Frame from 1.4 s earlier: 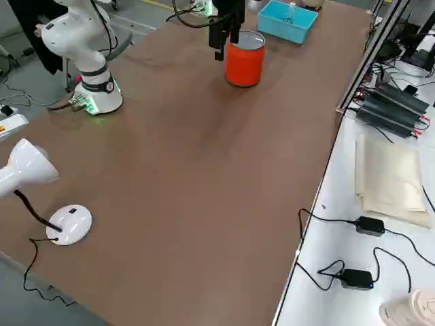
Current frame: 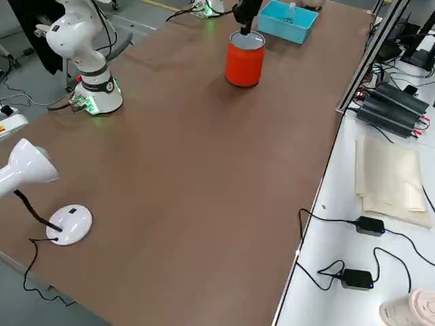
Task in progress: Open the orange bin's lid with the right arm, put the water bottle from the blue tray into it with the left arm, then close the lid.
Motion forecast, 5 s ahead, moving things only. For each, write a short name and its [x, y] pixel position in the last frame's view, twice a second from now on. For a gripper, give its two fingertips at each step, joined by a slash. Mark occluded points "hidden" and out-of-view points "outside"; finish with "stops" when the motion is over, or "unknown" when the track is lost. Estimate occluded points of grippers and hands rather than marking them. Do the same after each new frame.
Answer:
clear water bottle: [290, 16] [290, 16] [290, 16] [290, 15] [292, 14] [294, 13] [293, 10] [291, 5] [289, 1] [276, 3] hidden
left gripper: [243, 35]/[247, 34] [247, 33]/[250, 32] [251, 30]/[254, 30] [254, 30]/[256, 30] [254, 33]/[257, 32] [255, 36]/[257, 35] [256, 33]/[258, 32] [257, 26]/[260, 25] [259, 19]/[262, 18] [258, 22]/[260, 22] [256, 24]/[259, 23]

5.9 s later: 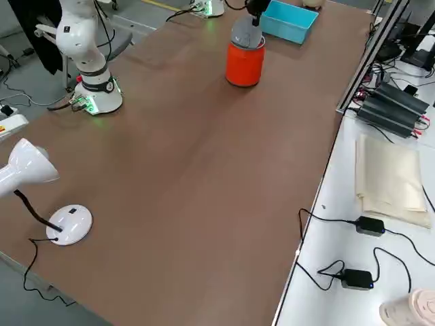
left gripper: [254, 26]/[257, 25] [254, 26]/[257, 25] [255, 20]/[257, 19] [252, 21]/[255, 20] [248, 28]/[251, 27] [247, 32]/[249, 32] [246, 36]/[248, 36] [246, 39]/[248, 38] [247, 36]/[250, 35] [251, 27]/[254, 27] [254, 19]/[257, 18]

